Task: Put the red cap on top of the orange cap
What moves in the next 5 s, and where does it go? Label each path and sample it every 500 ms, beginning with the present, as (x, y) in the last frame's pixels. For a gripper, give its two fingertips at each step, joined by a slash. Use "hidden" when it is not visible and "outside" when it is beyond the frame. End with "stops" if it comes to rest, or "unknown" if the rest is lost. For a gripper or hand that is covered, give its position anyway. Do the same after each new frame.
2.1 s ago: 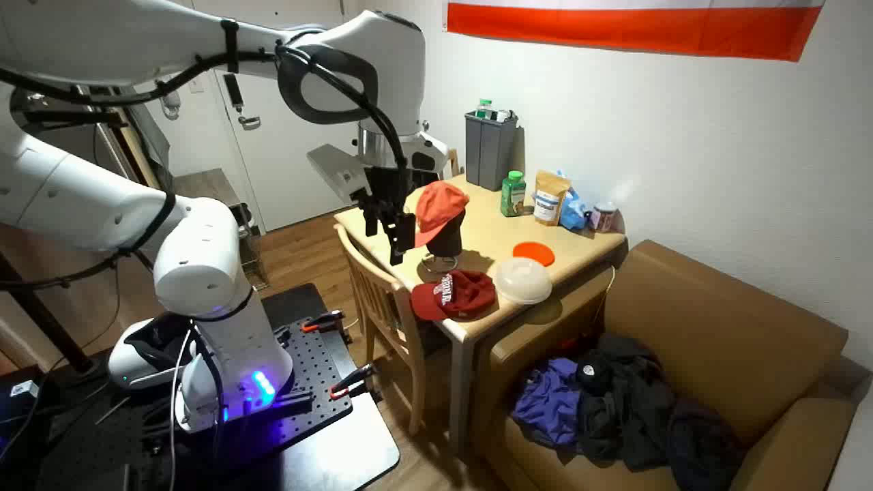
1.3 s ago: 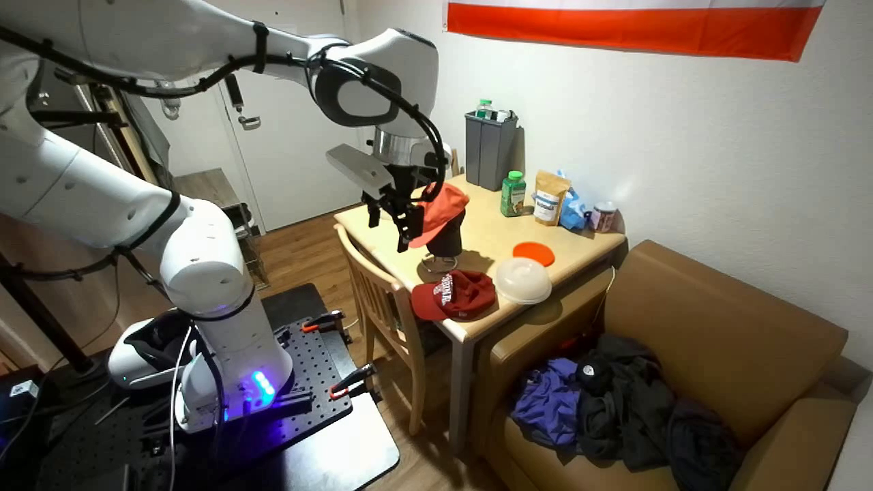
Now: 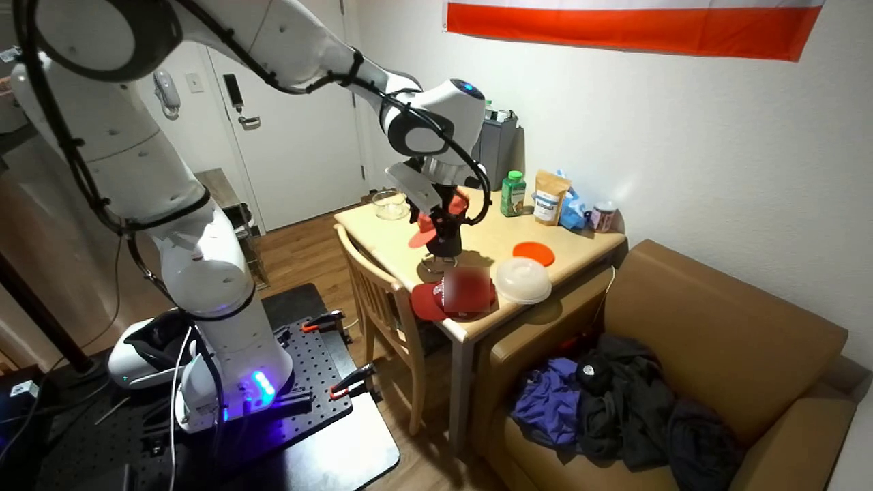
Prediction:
gripper: (436, 246)/(413, 224) (458, 251)/(435, 234) (465, 260)/(441, 243) (462, 279)/(442, 260) (467, 306)/(451, 284) (483, 304)/(469, 282) (492, 299)/(478, 278) (497, 299)/(481, 278) (496, 309)/(481, 288) (487, 308)/(478, 295) (487, 288)/(486, 287)

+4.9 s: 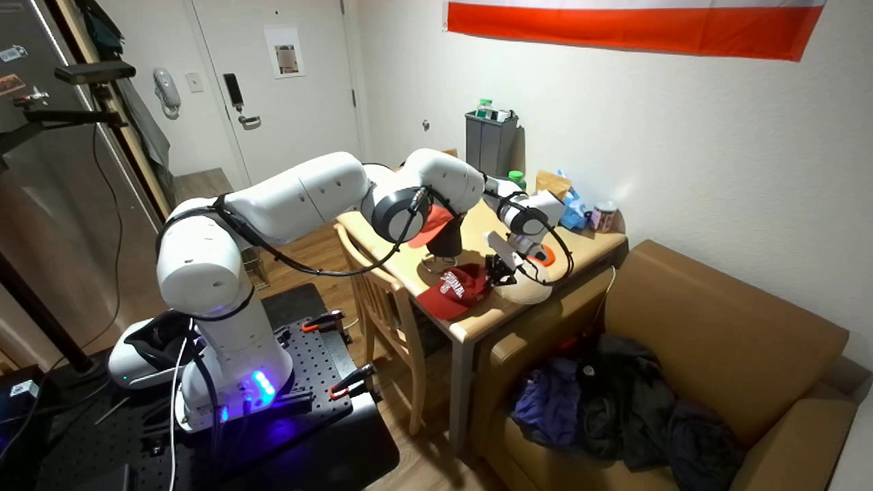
dark red cap: (454, 291) (457, 287) (461, 283) (467, 280) (467, 272) (460, 259) (450, 251) (437, 233) (435, 232) (427, 222) (416, 205)
gripper: (487, 291)/(485, 289) (488, 282)/(487, 282) (484, 276)/(483, 275) (480, 265)/(479, 265) (476, 248)/(475, 247) (467, 236)/(466, 235) (454, 225)/(453, 225) (439, 208)/(438, 208) (436, 207)/(435, 206) (433, 204)/(432, 204) (417, 180)/(416, 179)

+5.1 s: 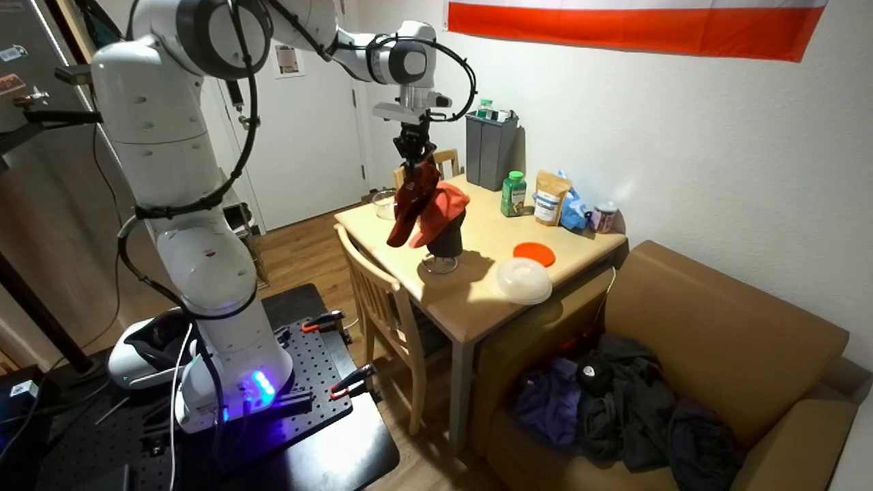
dark red cap: (413, 200) (412, 194) (413, 189) (409, 182) (409, 179) (416, 179) (419, 183) (421, 187) (425, 193) (429, 200) (431, 205)
gripper: (414, 175)/(413, 175) (411, 166)/(409, 166) (411, 162)/(410, 162) (408, 153)/(406, 153) (408, 148)/(407, 148) (414, 150)/(413, 150) (415, 154)/(414, 154) (420, 156)/(419, 156) (433, 167)/(432, 166) (443, 175)/(442, 175) (447, 183)/(446, 183)

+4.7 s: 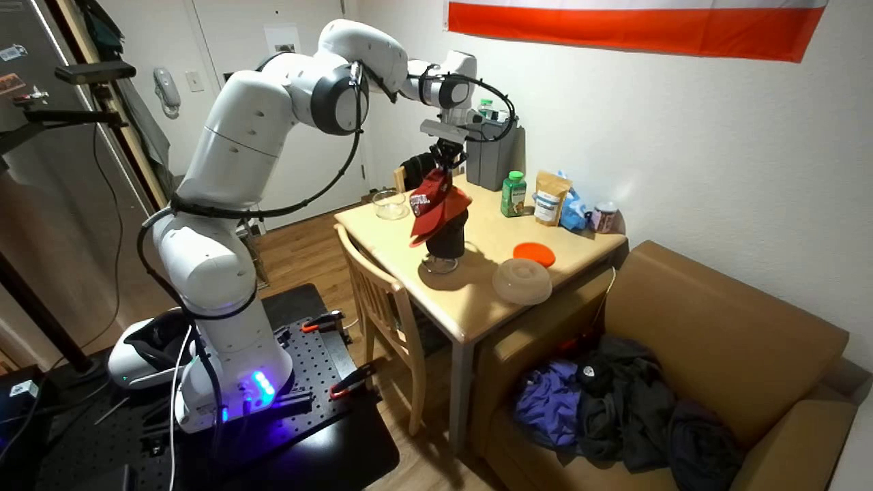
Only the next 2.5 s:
gripper: (446, 178)/(445, 177) (447, 188)/(446, 188) (447, 197)/(447, 197) (448, 199)/(446, 199) (455, 200)/(440, 193) (460, 191)/(437, 181)

